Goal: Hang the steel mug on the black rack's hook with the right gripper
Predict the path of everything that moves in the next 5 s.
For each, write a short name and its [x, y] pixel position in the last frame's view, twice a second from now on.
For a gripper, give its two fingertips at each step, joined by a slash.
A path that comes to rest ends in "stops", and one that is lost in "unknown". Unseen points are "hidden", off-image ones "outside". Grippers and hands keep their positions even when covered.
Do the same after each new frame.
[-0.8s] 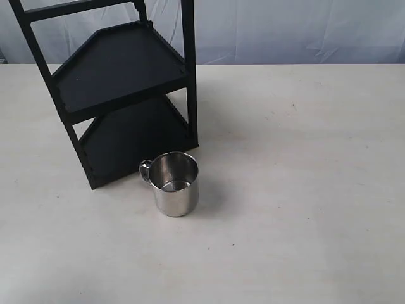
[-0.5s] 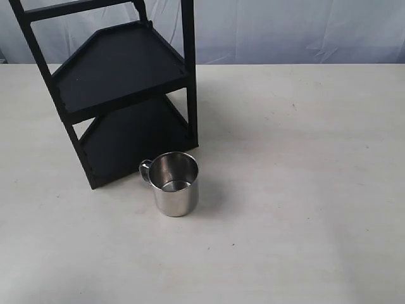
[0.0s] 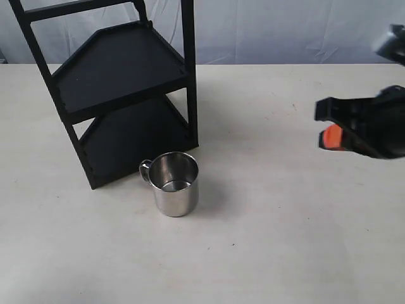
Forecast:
steel mug: [173, 183] [175, 184] [177, 185] [175, 137] [167, 81] [158, 70] [158, 68] [158, 67] stops
robot's right gripper: [327, 139]/[327, 139] [202, 152]/[233, 155] [189, 175]/[211, 176] [198, 204]/[199, 204] [180, 81]/[180, 82] [177, 92]/[178, 93] [174, 86]/[191, 114] [197, 64]/[214, 92] [257, 62]/[263, 67] outside [396, 92]/[396, 92]

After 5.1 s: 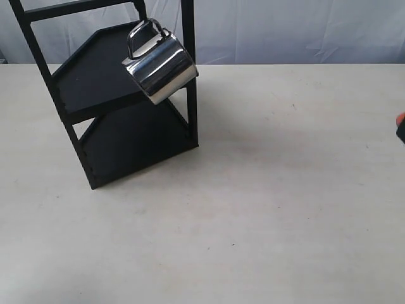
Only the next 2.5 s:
robot's right gripper: [404, 122]/[404, 122] outside stops

